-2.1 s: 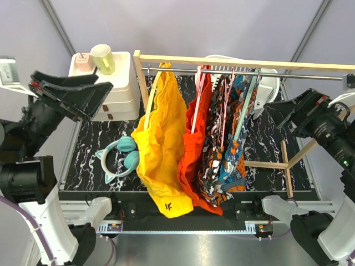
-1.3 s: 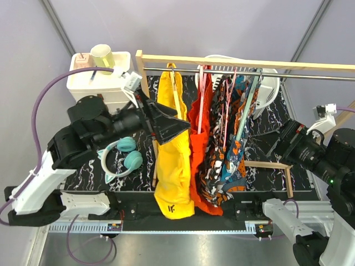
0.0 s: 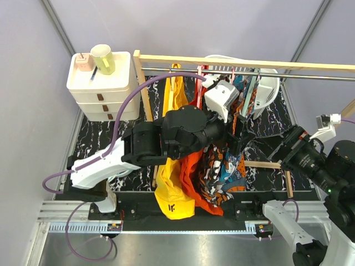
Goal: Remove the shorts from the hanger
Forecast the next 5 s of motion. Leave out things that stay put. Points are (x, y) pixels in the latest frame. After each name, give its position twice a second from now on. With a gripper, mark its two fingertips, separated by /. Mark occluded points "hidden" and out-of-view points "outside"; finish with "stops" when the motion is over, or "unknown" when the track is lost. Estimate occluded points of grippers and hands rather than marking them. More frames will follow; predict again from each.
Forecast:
blue patterned shorts: (235, 140) (235, 140) (235, 140) (239, 139) (244, 139) (244, 138) (247, 131) (251, 121) (252, 119) (253, 123) (256, 143)
mint green hanger: (246, 105) (246, 105) (246, 105) (251, 103) (256, 101) (255, 101) (255, 99) (256, 95) (257, 96) (259, 104) (266, 124)
orange and black camouflage shorts: (214, 149) (214, 149) (212, 149) (212, 149) (212, 149) (213, 149) (215, 147) (218, 144) stops
robot's left gripper: (232, 119)/(253, 133) (230, 110)/(249, 119) (234, 112)/(249, 119) (241, 111)/(243, 113) (245, 111)/(247, 113) (232, 107)/(248, 117) (221, 105)/(242, 120) (220, 106)/(241, 122) (221, 109)/(241, 125) (225, 112)/(244, 130) (247, 135)/(259, 153)
robot's right gripper: (253, 138)/(266, 147) (261, 128)/(277, 137) (269, 129)/(286, 138) (274, 128)/(292, 136) (266, 110)/(284, 121) (253, 96)/(264, 105) (246, 98)/(251, 102) (249, 98)/(249, 98) (250, 100)/(250, 100) (252, 109)/(252, 109) (261, 127)/(261, 127)

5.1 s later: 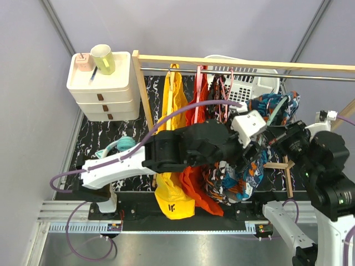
blue patterned shorts: (256, 145) (255, 151) (255, 151) (255, 151) (254, 152) (251, 159) (246, 163) (244, 165) (242, 164) stops
mint green hanger: (266, 126) (265, 130) (266, 130) (265, 130) (265, 131) (264, 136) (261, 139) (258, 147) (257, 160) (260, 164) (266, 161)
robot's left gripper: (247, 137)/(259, 155) (242, 146)/(253, 162) (243, 147)/(253, 161) (248, 155)/(250, 157) (246, 157)/(246, 157) (239, 163)/(239, 163) (223, 170)/(223, 170) (221, 172)/(221, 172) (224, 153)/(224, 153) (236, 140)/(236, 140) (237, 139)/(237, 139)
robot's right gripper: (261, 127)/(261, 127) (261, 124)/(261, 124) (262, 124)/(262, 124) (262, 124)/(262, 124) (263, 121)/(263, 121) (273, 123)/(273, 123) (274, 127)/(274, 127) (273, 128)/(273, 128) (260, 143)/(260, 143) (261, 147)/(261, 147) (268, 144)/(268, 144)

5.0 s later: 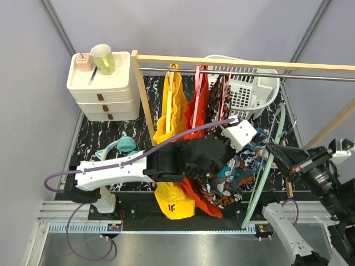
mint green hanger: (266, 162) (267, 131) (270, 124) (269, 121) (266, 125) (269, 123) (278, 118) (280, 113) (284, 111) (306, 110) (317, 110)
robot's left gripper: (237, 139)/(237, 139) (228, 135)/(228, 135) (226, 136)/(226, 136) (226, 136)/(226, 136) (226, 137)/(226, 137) (227, 138)/(227, 138) (226, 140)/(226, 140) stops
robot's right gripper: (268, 144)/(268, 144) (269, 108)/(269, 108) (271, 104)/(271, 104) (269, 103)/(269, 103) (269, 106)/(272, 117) (279, 117)/(289, 127) (274, 103)/(274, 103) (269, 98)/(269, 98) (290, 83)/(290, 83) (324, 92)/(324, 92) (347, 93)/(347, 93)

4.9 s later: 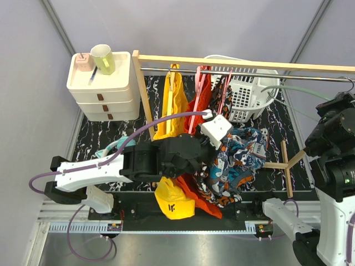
blue patterned shorts: (237, 160) (237, 160) (237, 159) (239, 155) (242, 154) (242, 154) (241, 148) (243, 142) (242, 146) (239, 148) (237, 149)
mint green hanger: (319, 110) (313, 112) (319, 111) (318, 116) (320, 118) (318, 115) (314, 104) (308, 102) (307, 111) stops
thin pink hanger: (221, 104) (220, 104) (222, 104) (222, 104) (222, 104) (220, 104) (213, 105) stops
yellow shorts: (172, 145) (172, 145) (172, 145) (172, 145) (172, 145) (171, 145) (168, 145) (160, 145) stops
red-orange shorts: (196, 146) (196, 146) (196, 146) (196, 146) (196, 146) (195, 147) (188, 148) (182, 151) stops
robot's left gripper: (225, 141)/(225, 141) (226, 146)/(226, 146) (230, 145)/(230, 145) (237, 137)/(237, 137) (251, 140)/(251, 140) (259, 150)/(259, 150) (216, 144)/(232, 161) (188, 142)/(200, 161) (181, 120)/(198, 139) (192, 121)/(211, 139) (184, 119)/(205, 135)
robot's right gripper: (345, 94)/(345, 94) (347, 97)/(352, 101) (276, 122)/(302, 122) (244, 163)/(261, 155) (242, 157)/(259, 153) (241, 141)/(251, 141) (248, 131)/(248, 131) (256, 112)/(256, 112) (251, 129)/(251, 129) (243, 129)/(253, 134) (233, 127)/(247, 135)

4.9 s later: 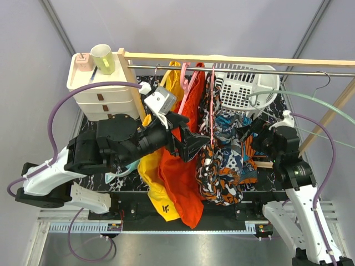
blue patterned shorts: (237, 149) (237, 149) (237, 149) (237, 149) (237, 149) (237, 148) (239, 140) (237, 129) (234, 116) (231, 101) (228, 80)
mint green hanger: (308, 112) (308, 112) (310, 108) (311, 119) (317, 120) (317, 116) (322, 125) (317, 115) (312, 105) (314, 111) (315, 121)
thin pink hanger: (212, 105) (213, 105) (217, 105) stops
robot's left gripper: (189, 120)/(209, 137) (166, 116)/(186, 130) (175, 116)/(196, 130) (177, 116)/(198, 131) (173, 115)/(195, 129) (171, 115)/(192, 129) (172, 114)/(194, 128) (181, 116)/(202, 131) (178, 119)/(199, 134) (174, 117)/(195, 133) (170, 115)/(192, 132)
robot's right gripper: (237, 132)/(252, 140) (233, 122)/(247, 130) (230, 140)/(245, 138) (228, 145)/(244, 144) (231, 151)/(248, 159) (233, 148)/(243, 154) (240, 137)/(240, 137) (233, 131)/(233, 131) (224, 106)/(224, 106) (220, 75)/(220, 75) (222, 56)/(222, 56)

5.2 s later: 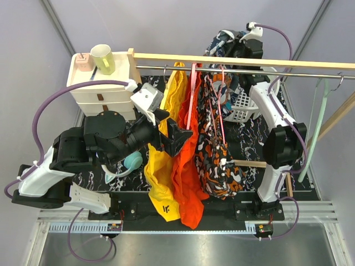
blue patterned shorts: (226, 72) (237, 57) (232, 90) stops
mint green hanger: (315, 123) (314, 119) (316, 121) (317, 117) (320, 116) (322, 113) (320, 112) (316, 109) (319, 111) (317, 109) (316, 108)
orange and black camouflage shorts: (216, 144) (216, 145) (216, 145) (216, 145) (215, 161) (207, 165) stops
robot's left gripper: (170, 114)/(192, 131) (161, 110)/(184, 127) (157, 107)/(181, 124) (168, 109)/(189, 125) (194, 123)/(212, 139) (198, 122)/(216, 134) (210, 118)/(227, 125) (204, 110)/(219, 116) (205, 107)/(216, 110) (217, 112)/(217, 112) (213, 109)/(214, 109)
robot's right gripper: (227, 45)/(227, 45) (233, 40)/(233, 40) (222, 77)/(237, 82) (213, 107)/(230, 112) (222, 142)/(235, 145) (230, 142)/(241, 143) (233, 143)/(239, 145) (235, 151)/(241, 152) (236, 154)/(243, 155) (241, 156)/(248, 155) (240, 154)/(249, 153)

